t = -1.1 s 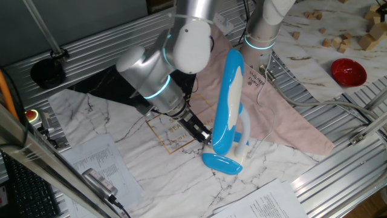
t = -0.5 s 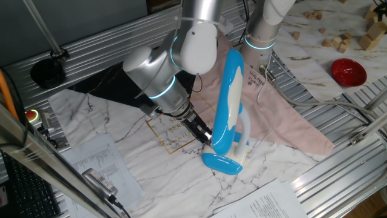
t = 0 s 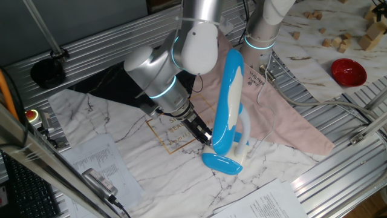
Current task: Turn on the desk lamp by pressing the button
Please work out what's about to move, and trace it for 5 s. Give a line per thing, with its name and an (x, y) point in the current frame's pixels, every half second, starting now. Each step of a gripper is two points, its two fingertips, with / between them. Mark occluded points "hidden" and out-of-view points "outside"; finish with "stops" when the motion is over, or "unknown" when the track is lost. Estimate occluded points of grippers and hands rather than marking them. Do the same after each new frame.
gripper: (214, 147)/(214, 147) (213, 147)/(213, 147) (215, 144)/(215, 144) (216, 138)/(216, 138) (217, 137)/(217, 137) (218, 137)/(218, 137) (213, 140)/(213, 140) (212, 141)/(212, 141) stops

